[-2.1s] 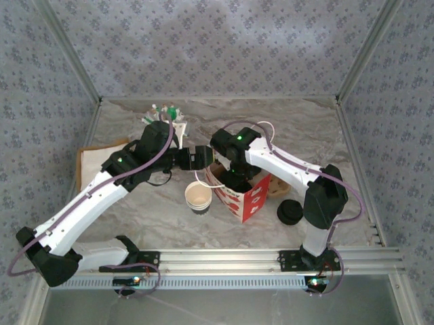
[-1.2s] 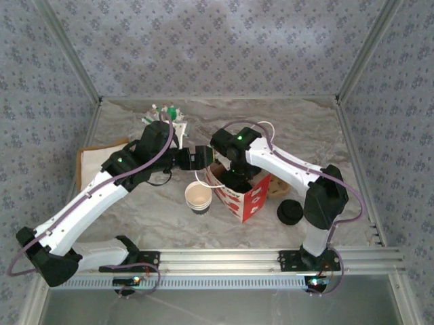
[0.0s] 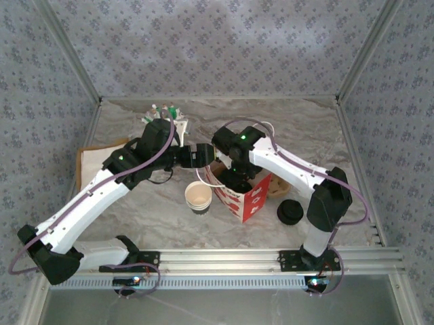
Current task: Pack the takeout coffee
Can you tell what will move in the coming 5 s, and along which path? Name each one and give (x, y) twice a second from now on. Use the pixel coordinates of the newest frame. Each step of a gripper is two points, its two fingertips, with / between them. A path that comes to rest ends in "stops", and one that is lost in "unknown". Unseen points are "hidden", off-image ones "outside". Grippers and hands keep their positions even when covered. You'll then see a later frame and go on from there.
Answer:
robot's left gripper: (191, 153)/(213, 152) (191, 153)/(213, 152) (191, 153)/(213, 152) (191, 153)/(213, 152) (192, 153)/(213, 152) (192, 151)/(214, 151) (192, 151)/(214, 151) (187, 149)/(209, 149) (175, 150)/(196, 151) (161, 156)/(181, 158) (152, 168)/(173, 168)
robot's right gripper: (228, 191)/(247, 177) (228, 191)/(247, 176) (228, 191)/(247, 176) (227, 190)/(247, 175) (226, 188)/(247, 173) (226, 184)/(247, 169) (225, 180)/(247, 165) (226, 171)/(248, 156) (234, 171)/(256, 156) (249, 175)/(272, 159) (263, 178)/(285, 166)

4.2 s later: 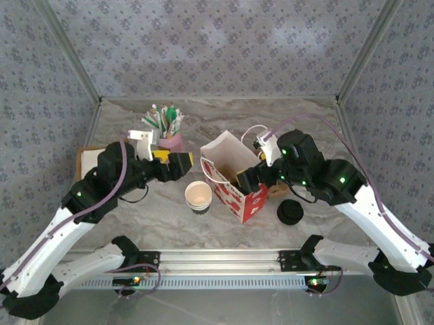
robot's left gripper: (170, 153)/(191, 155) (154, 158)/(174, 160) (155, 173)/(178, 172) (173, 180)/(191, 179) (184, 173)/(198, 172) (150, 152)/(167, 146) (139, 137)/(151, 131) (149, 128)/(157, 126) (152, 133)/(161, 131) (155, 132)/(161, 131) (156, 132)/(160, 131)
robot's right gripper: (239, 174)/(262, 158) (257, 175)/(281, 160) (266, 186)/(286, 176) (268, 204)/(277, 201) (260, 206)/(264, 205) (259, 202)/(265, 200) (262, 174)/(274, 170) (246, 151)/(258, 149) (248, 149)/(260, 148) stops

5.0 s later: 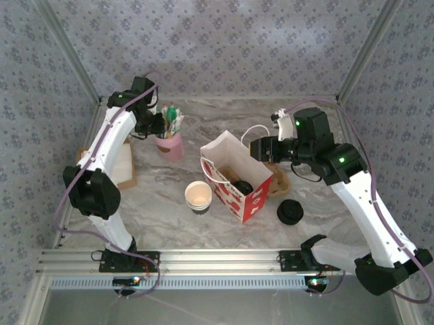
green wrapped straw: (161, 133) (161, 131) (161, 129) (164, 131) (170, 137) (180, 135) (192, 129) (191, 150) (181, 179) (178, 189) (178, 189)
robot's left gripper: (156, 132)/(160, 131) (154, 129)/(157, 129) (154, 119)/(157, 119) (144, 113)/(147, 112) (149, 112)/(153, 111) (158, 106)/(161, 106) (183, 93)/(186, 93) (173, 82)/(178, 82) (176, 81)/(181, 81) (155, 151)/(171, 150) (167, 177)/(180, 175)
robot's right gripper: (250, 148)/(261, 147) (250, 148)/(261, 147) (250, 148)/(261, 147) (252, 147)/(263, 145) (254, 147)/(265, 145) (257, 147)/(268, 146) (262, 147)/(274, 146) (264, 148)/(276, 147) (264, 148)/(276, 147) (259, 149)/(271, 148) (258, 152)/(271, 151)

